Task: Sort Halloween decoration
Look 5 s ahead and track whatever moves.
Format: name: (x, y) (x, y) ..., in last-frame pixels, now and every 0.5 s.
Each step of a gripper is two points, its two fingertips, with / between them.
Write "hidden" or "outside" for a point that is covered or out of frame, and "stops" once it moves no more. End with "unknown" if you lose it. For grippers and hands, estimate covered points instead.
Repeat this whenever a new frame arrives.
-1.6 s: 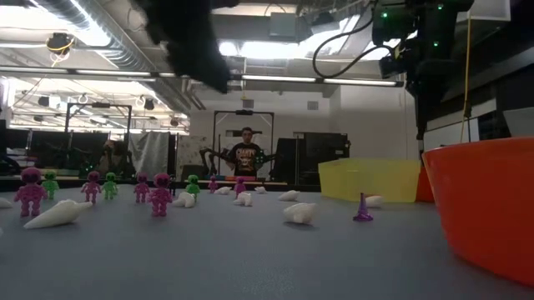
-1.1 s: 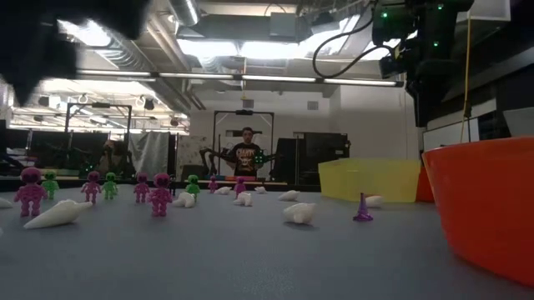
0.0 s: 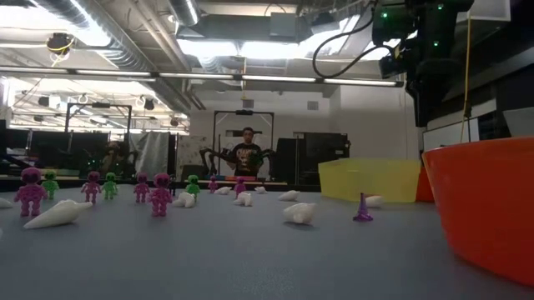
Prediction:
purple witch hat: hidden hidden hidden hidden hidden hidden hidden hidden (132, 29) (276, 8) (353, 13)
robot's left gripper: outside outside outside outside outside outside outside outside (153, 19)/(153, 19) outside outside

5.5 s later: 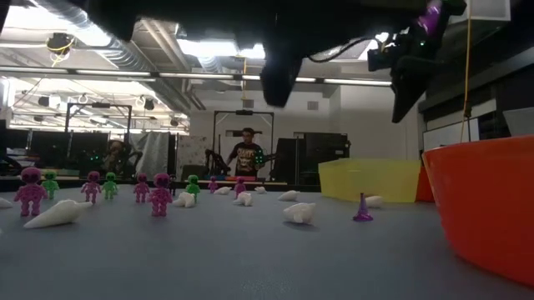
purple witch hat: (430, 18) hidden hidden hidden (522, 28) hidden hidden hidden hidden hidden hidden
robot's left gripper: (423, 13)/(423, 13) (467, 18)/(467, 18) outside (521, 1)/(521, 1) (510, 14)/outside (495, 30)/outside (481, 31)/outside (394, 33)/(410, 7) outside outside outside
robot's right gripper: (393, 124)/(393, 125) (391, 124)/(391, 124) (391, 124)/(391, 124) (391, 124)/(391, 124) (391, 124)/(391, 124) (391, 124)/(391, 124) (391, 124)/(391, 124) (390, 123)/(390, 124) (387, 107)/(384, 115) (386, 71)/(376, 84) (392, 107)/(377, 113)

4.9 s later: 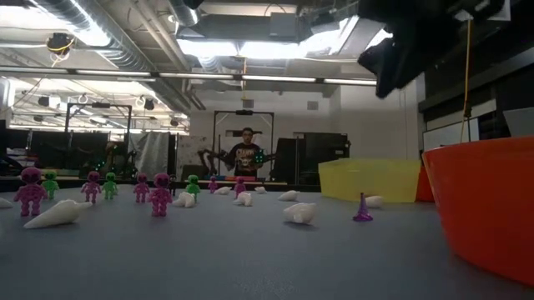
white ghost figurine: (373, 202) (373, 202) (373, 202) (373, 202) (373, 202) (373, 202) (375, 203) (393, 181) (411, 160) hidden hidden
robot's right gripper: (395, 92)/(379, 100) (386, 167)/(372, 166) (376, 197)/(364, 191) (378, 199)/(365, 194) (378, 211)/(365, 205) (379, 213)/(365, 206) (376, 211)/(370, 209) (379, 210)/(374, 208) (412, 174)/(405, 176) (523, 119)/(510, 129) outside

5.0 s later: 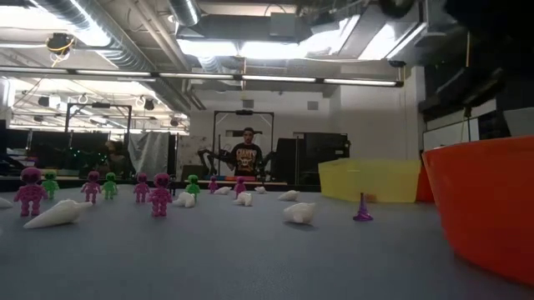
robot's left gripper: outside outside outside (70, 39)/(66, 16) (51, 101)/(47, 91) (47, 151)/(42, 145) (44, 174)/(39, 169) (42, 191)/(37, 186) (41, 191)/(37, 188) (39, 190)/(38, 189) (41, 183)/(40, 181)

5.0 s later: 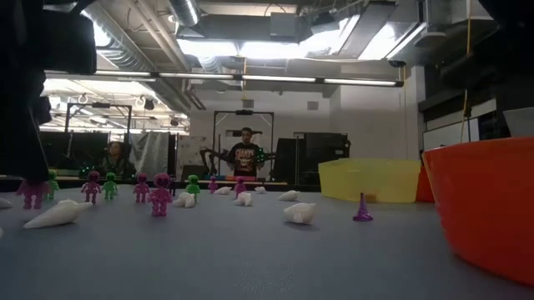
pink skeleton figurine: (33, 186) (72, 127) (191, 31) hidden hidden hidden hidden hidden hidden (344, 141) (345, 142)
robot's left gripper: (41, 183)/(40, 181) (85, 118)/(85, 115) (205, 8)/(206, 3) outside outside outside outside outside outside stops
robot's right gripper: outside (497, 99)/(445, 103) (376, 44)/(345, 49) outside outside outside outside outside (320, 107)/(318, 106) (343, 136)/(343, 135) (348, 142)/(348, 142)

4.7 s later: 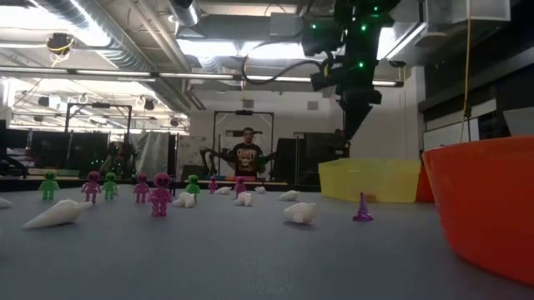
robot's left gripper: outside outside outside outside outside outside (279, 13)/outside (235, 97)/(245, 92) (175, 138)/(185, 138) (145, 163)/(156, 164) (141, 183)/(154, 184)
robot's right gripper: (346, 140)/(345, 139) (348, 143)/(348, 143) (349, 144)/(348, 141) (349, 144)/(348, 141) (348, 144)/(348, 141) (344, 144)/(344, 141) (340, 142)/(340, 140) (351, 97)/(351, 98) (369, 77)/(367, 83) stops

